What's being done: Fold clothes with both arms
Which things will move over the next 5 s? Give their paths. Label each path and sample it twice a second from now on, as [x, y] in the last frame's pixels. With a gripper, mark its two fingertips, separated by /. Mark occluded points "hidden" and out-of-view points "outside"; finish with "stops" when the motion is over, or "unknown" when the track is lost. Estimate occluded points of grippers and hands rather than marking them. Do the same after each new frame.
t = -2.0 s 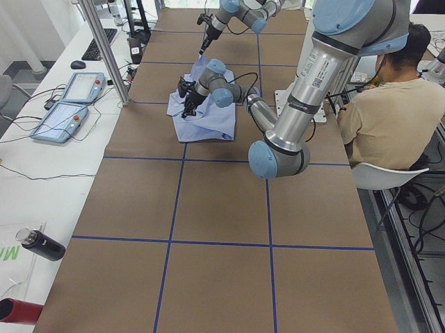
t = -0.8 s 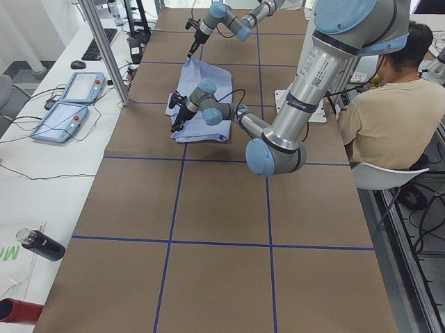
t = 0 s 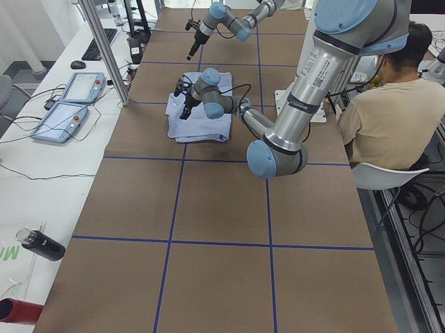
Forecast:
light blue shirt: [200, 107] [200, 107] [200, 107] [200, 107] [200, 107] [197, 110] [192, 116] [189, 118] [185, 118] stops
robot's left gripper: [181, 118]/[186, 105] [205, 127]/[209, 112] [221, 136]/[223, 121] [222, 141]/[224, 128] [226, 136]/[227, 133] [224, 138]/[224, 138] [188, 152]/[188, 152] [149, 147]/[149, 147] [136, 139]/[138, 136] [138, 137]/[145, 125] [145, 137]/[151, 124]
robot's right gripper: [188, 61]/[192, 54] [190, 62]/[193, 56] [190, 63]/[194, 56] [191, 63]/[194, 57] [191, 63]/[194, 57] [191, 64]/[195, 57] [192, 65]/[195, 58] [193, 66]/[196, 59] [193, 68]/[197, 62] [200, 84]/[206, 80] [209, 92]/[216, 88]

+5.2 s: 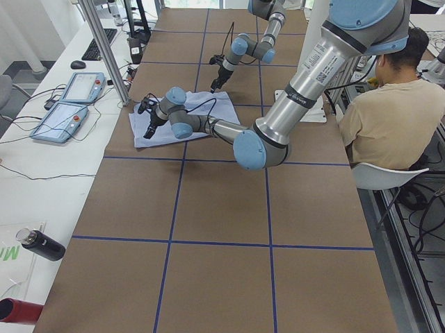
robot's right gripper: [212, 93]/[219, 89] [216, 96]/[223, 91] [219, 98]/[225, 94] [220, 98]/[225, 95] [221, 96]/[226, 92] [223, 96]/[227, 92] [222, 97]/[227, 93] [222, 98]/[226, 94] [221, 99]/[225, 95] [221, 99]/[224, 96] [222, 97]/[222, 97]

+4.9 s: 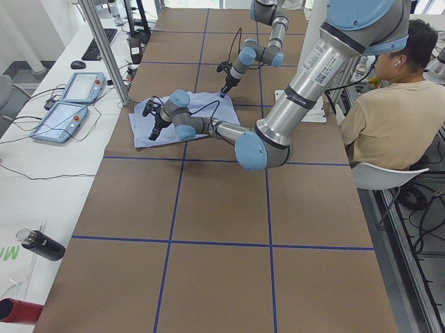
light blue shirt: [184, 119] [187, 116] [191, 113] [195, 110] [197, 110] [198, 109] [199, 109] [199, 108] [207, 108] [215, 108] [211, 110]
robot's left gripper: [151, 139]/[157, 126] [155, 131]/[161, 117] [201, 117]/[203, 100] [239, 122]/[235, 106] [252, 117]/[245, 106] [253, 117]/[246, 107] [250, 116]/[246, 109] [248, 104]/[248, 103] [256, 84]/[256, 83] [250, 81]/[250, 81] [219, 93]/[219, 92]
robot's right gripper: [222, 98]/[222, 97] [224, 88]/[225, 88] [231, 82]/[231, 82] [229, 80]/[229, 80] [229, 80]/[229, 80] [228, 80]/[229, 80] [228, 80]/[229, 80] [230, 78]/[230, 78] [245, 70]/[245, 70] [248, 64]/[248, 64] [226, 69]/[226, 68]

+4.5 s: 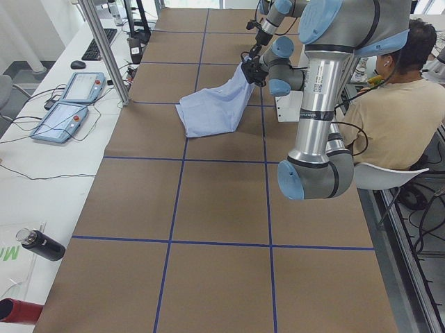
light blue shirt: [216, 108] [211, 110] [206, 112] [204, 112] stops
robot's left gripper: [251, 81]/[251, 80] [219, 93]/[219, 92] [197, 103]/[197, 103] [188, 117]/[188, 117] [184, 125]/[184, 125] [182, 126]/[182, 123] [178, 123]/[181, 109] [173, 141]/[182, 128] [164, 182]/[180, 168] [186, 237]/[200, 216] [203, 252]/[213, 227]
robot's right gripper: [248, 64]/[248, 64] [227, 69]/[227, 68] [204, 74]/[204, 74] [186, 88]/[186, 88] [184, 92]/[185, 92] [182, 95]/[186, 91] [180, 88]/[186, 80] [191, 50]/[193, 42] [207, 12]/[204, 5] [230, 4]/outside [233, 7]/[231, 0]

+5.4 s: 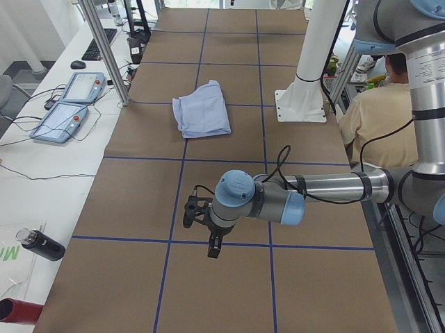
robot's left gripper: [211, 251]/[216, 225] [214, 239]/[219, 215] [222, 226]/[227, 202] [223, 228]/[227, 205] [220, 228]/[225, 205] [220, 229]/[225, 205] [221, 230]/[226, 206] [223, 231]/[227, 208] [224, 234]/[228, 210] stops

